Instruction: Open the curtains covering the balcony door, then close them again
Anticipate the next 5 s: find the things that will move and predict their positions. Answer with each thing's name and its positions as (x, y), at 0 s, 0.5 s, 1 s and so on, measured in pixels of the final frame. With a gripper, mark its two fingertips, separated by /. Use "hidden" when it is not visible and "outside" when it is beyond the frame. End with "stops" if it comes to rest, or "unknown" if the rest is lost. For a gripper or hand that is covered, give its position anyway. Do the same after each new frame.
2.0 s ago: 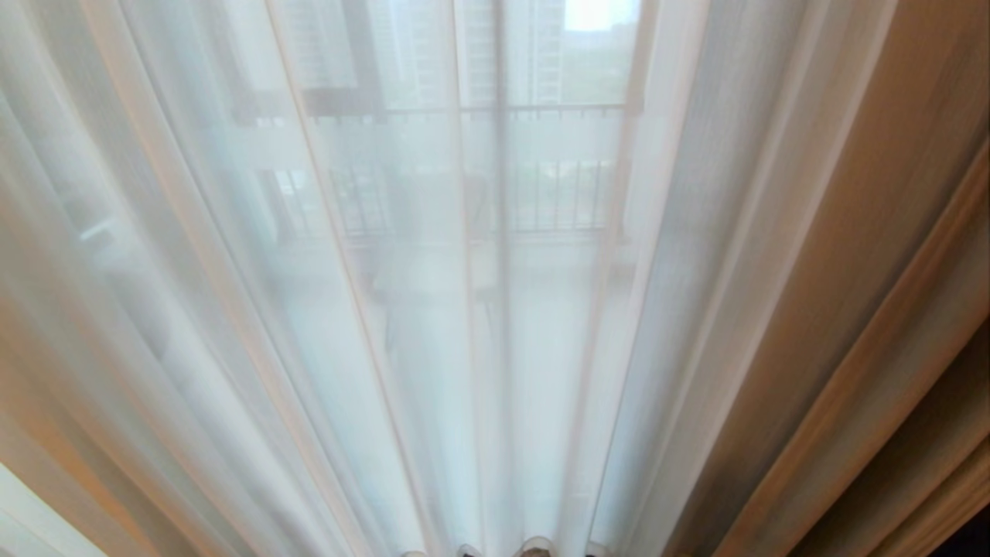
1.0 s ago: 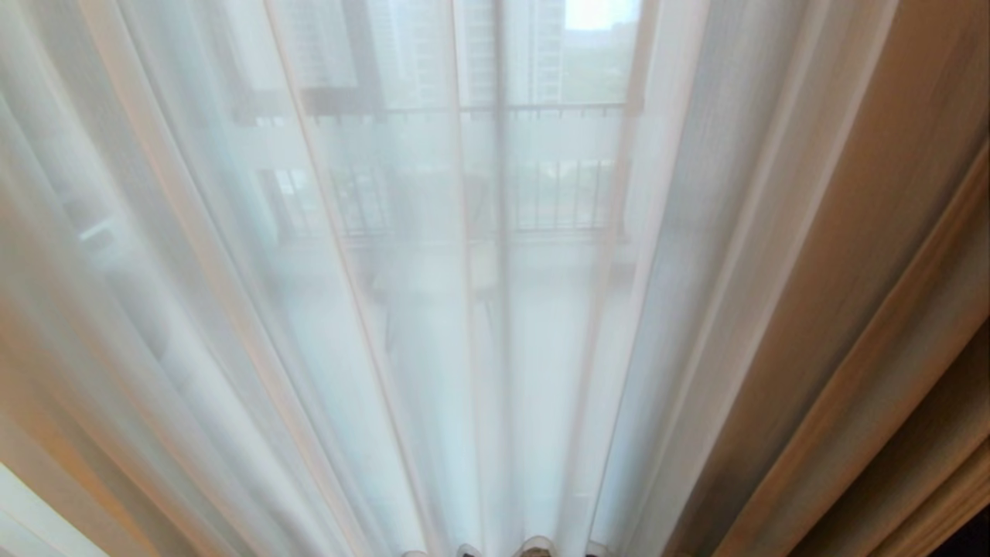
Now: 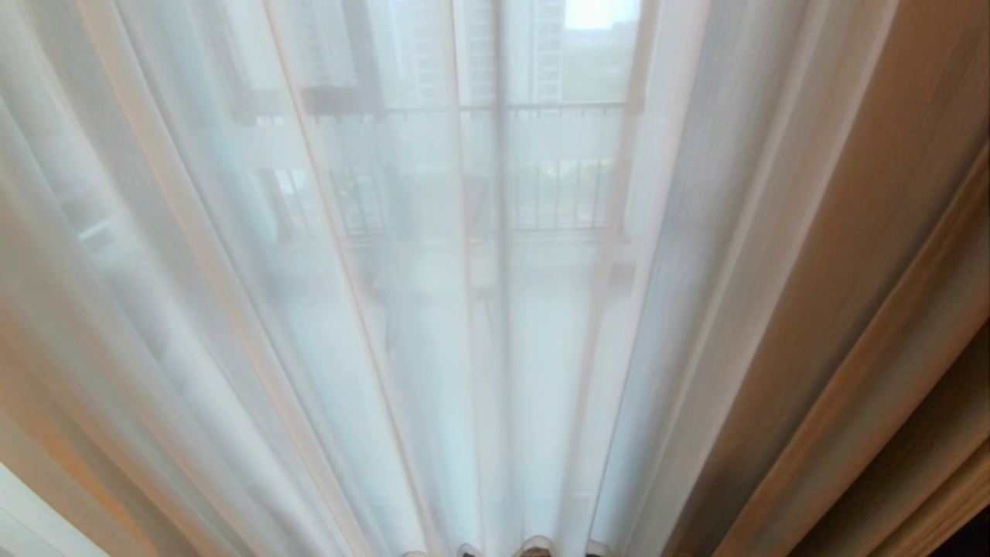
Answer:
brown curtain panel: (871, 323) (872, 325) (874, 326) (878, 331) (878, 331) (877, 331) (875, 330) (859, 321) (844, 311) (830, 304) (818, 301)
right gripper: outside outside outside outside outside outside outside outside outside (771, 29)/(790, 3) (738, 28)/(755, 3)

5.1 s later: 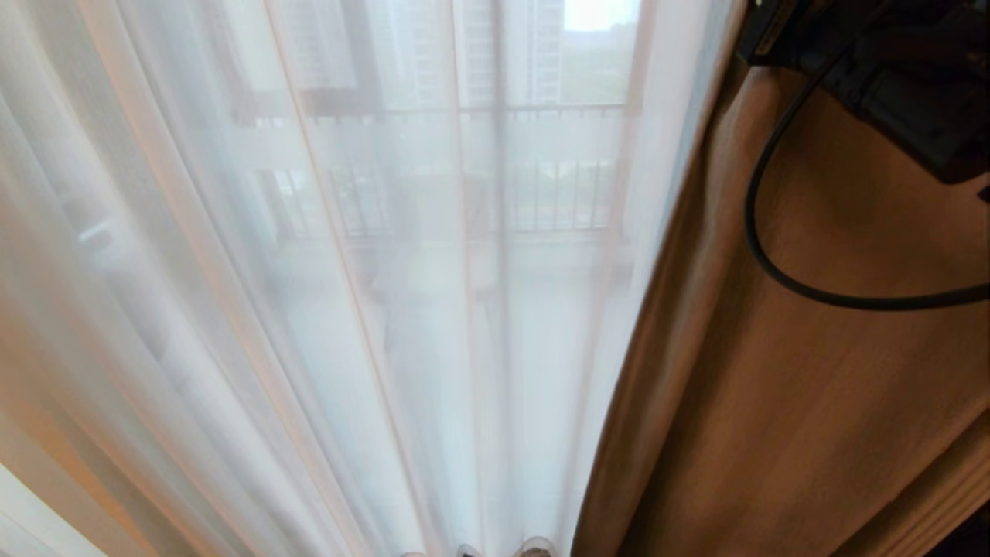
brown curtain panel: (817, 300) (809, 297) (803, 294) (818, 302) (854, 316) (859, 314) (844, 306) (823, 294) (744, 269) (653, 258) (605, 252)
right gripper: (733, 28)/(750, 3) (702, 41)/(721, 9) (685, 58)/(703, 21) (737, 58)/(755, 24) (835, 30)/(852, 4) (859, 20)/(873, 1) (888, 14)/(900, 0) outside outside outside outside

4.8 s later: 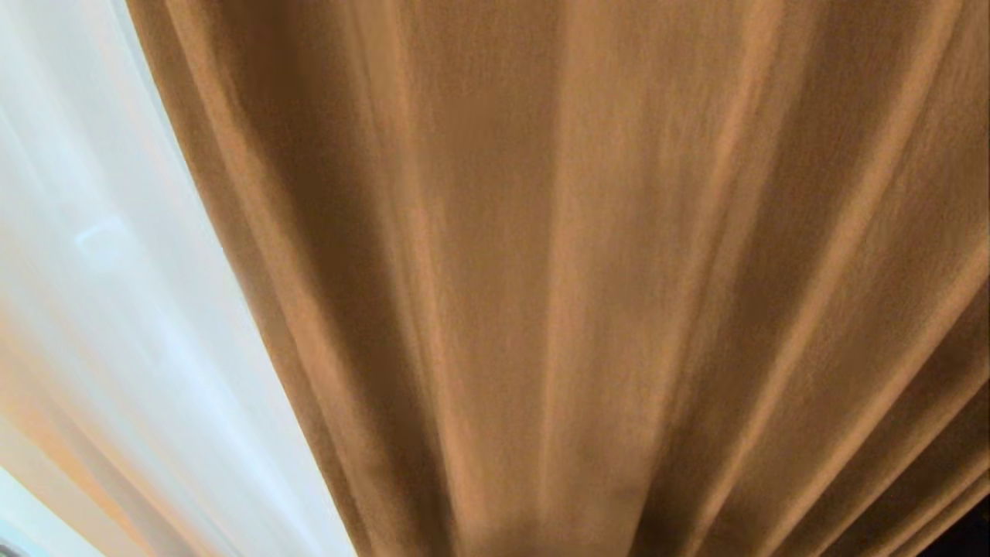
brown curtain panel: (613, 254) (593, 251) (552, 256) (529, 262) (511, 268) (504, 271) (501, 272) (503, 272) (506, 271) (514, 271) (525, 267)
brown curtain panel: hidden hidden (12, 545) (22, 537) (33, 527) (46, 513) (49, 509) (54, 501) (56, 498) (62, 487) (75, 462)

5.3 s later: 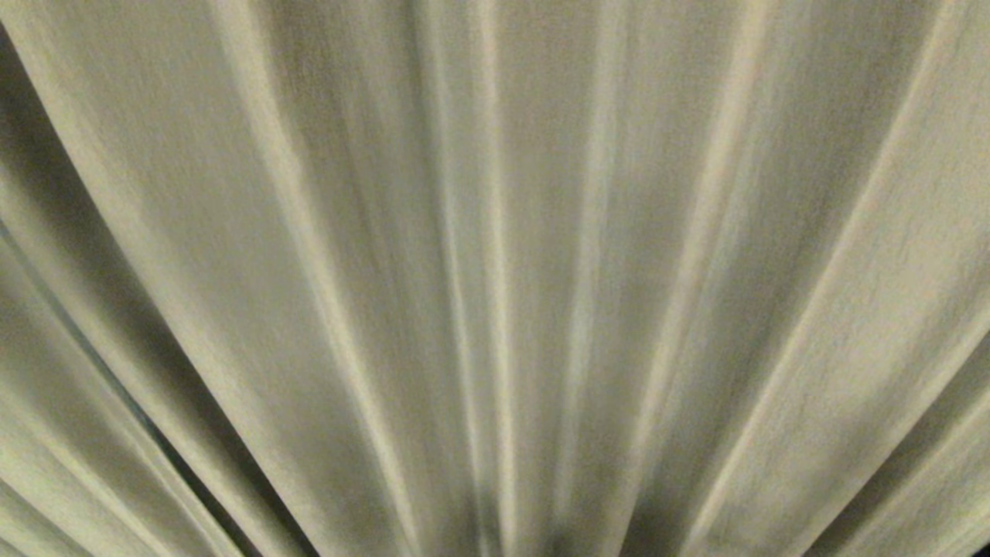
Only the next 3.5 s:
brown curtain panel: (532, 265) (560, 263) (591, 262) (639, 266) (688, 271) (722, 274) stops
brown curtain panel: (82, 447) (100, 403) (120, 358) (152, 312) (198, 291) (226, 283) stops

